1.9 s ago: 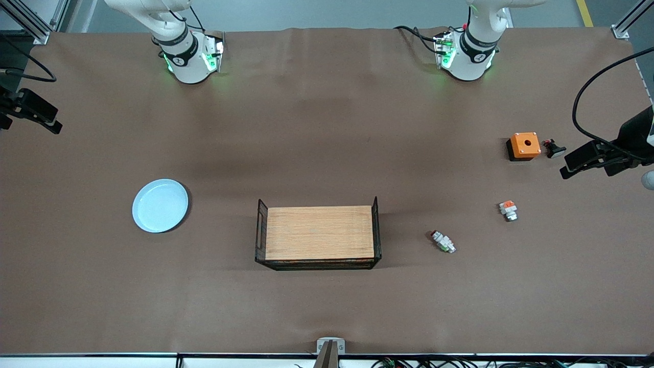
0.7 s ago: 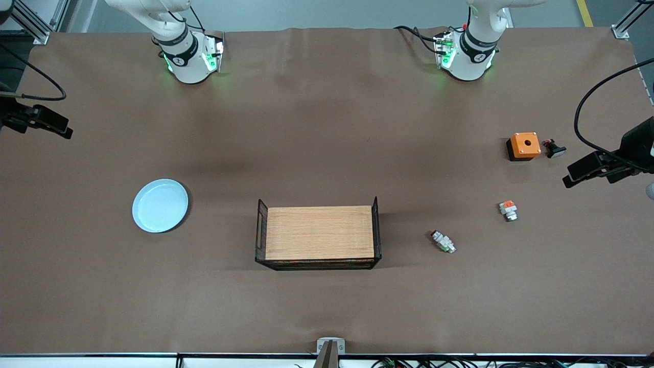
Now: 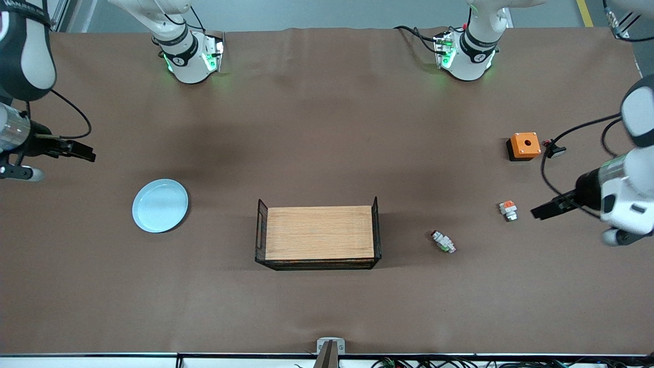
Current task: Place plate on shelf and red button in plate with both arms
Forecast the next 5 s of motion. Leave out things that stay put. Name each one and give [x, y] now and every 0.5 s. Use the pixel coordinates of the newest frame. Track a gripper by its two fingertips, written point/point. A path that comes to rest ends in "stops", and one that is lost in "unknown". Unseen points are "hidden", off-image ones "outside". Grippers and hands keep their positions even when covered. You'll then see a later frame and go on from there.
light blue plate: [160, 205] [160, 205] [160, 205] [160, 205] [160, 205] [160, 205] [160, 206] [163, 207] [188, 182] [215, 154] [242, 125]
red button with silver-green body: [442, 241] [442, 241] [442, 241] [442, 241] [442, 241] [442, 241] [442, 241] [442, 241] [448, 242] [453, 243] [458, 243]
robot's left gripper: [535, 214]/[565, 200] [479, 247]/[503, 228] [461, 262]/[481, 244] [448, 264]/[468, 246] [436, 258]/[456, 240] [432, 252]/[452, 236] [435, 251]/[448, 240] [438, 249]/[445, 243] [441, 250]/[448, 244] [447, 250]/[454, 244] [455, 250]/[463, 244]
robot's right gripper: [59, 155]/[92, 158] [83, 171]/[112, 175] [96, 188]/[122, 192] [105, 199]/[131, 203] [124, 204]/[145, 208] [130, 204]/[142, 206] [135, 205]/[140, 206] [139, 206]/[139, 206] [136, 191]/[137, 191] [150, 144]/[151, 144] [213, 101]/[214, 102]

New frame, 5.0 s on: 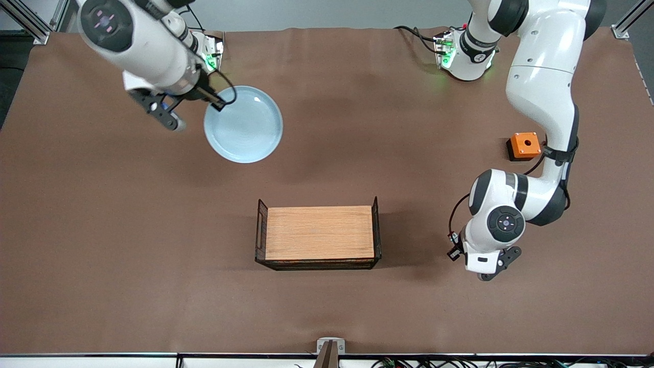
light blue plate: [243, 124] [267, 149] [290, 175] [313, 200] [319, 208] [316, 219] [310, 226] stops
red button with silver-green body: [459, 243] [465, 238] [472, 233] [478, 228] [453, 231] [427, 225] [399, 222] [371, 220] [349, 217] [333, 212] [324, 210]
robot's left gripper: [456, 250]/[464, 243] [476, 243]/[484, 236] [481, 243]/[489, 234] [479, 242]/[485, 232] [455, 245]/[460, 235] [429, 239]/[433, 228] [402, 237]/[405, 226] [367, 234]/[371, 223] [346, 228]/[351, 218] [332, 222]/[337, 213] [320, 219]/[326, 210]
robot's right gripper: [217, 100]/[218, 101] [272, 123]/[273, 124] [307, 148]/[307, 149] [311, 166]/[311, 167] [316, 175]/[316, 176] [314, 188]/[314, 189] [309, 195]/[309, 196] [309, 185]/[309, 207] [286, 156]/[292, 187] [211, 130]/[227, 159] [117, 124]/[141, 142]

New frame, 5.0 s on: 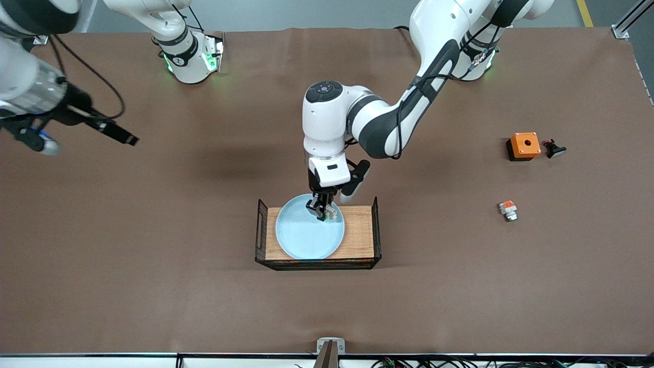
robot's left gripper: [320, 219]/[326, 211] [321, 222]/[326, 215] [318, 225]/[328, 211] [319, 233]/[333, 211] [346, 236]/[361, 211] [412, 237]/[428, 207] [488, 222]/[515, 198] [518, 206]/[552, 193] [527, 196]/[565, 189] [519, 198]/[563, 197] [526, 201]/[569, 200]
robot's right gripper: [110, 125]/[135, 142] [46, 130]/[80, 140] [11, 132]/[52, 141] [13, 138]/[56, 145] [11, 152]/[56, 158] [17, 144]/[61, 150] [47, 130]/[91, 134] [46, 142]/[92, 141] [31, 147]/[78, 147] [32, 147]/[79, 147] [49, 135]/[93, 135]

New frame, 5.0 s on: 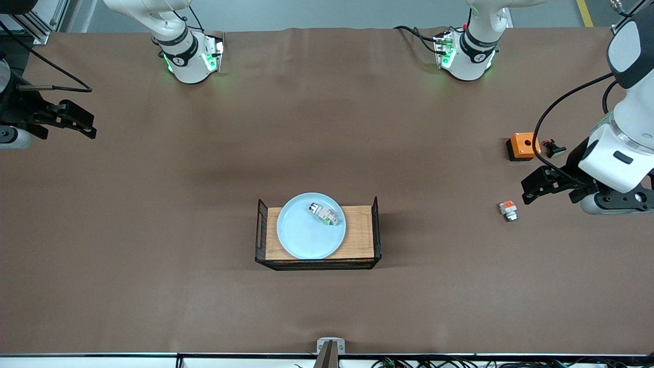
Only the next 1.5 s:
robot's left gripper: [526, 201]/[569, 200] [549, 202]/[590, 198] [544, 202]/[584, 199] [537, 202]/[576, 197]

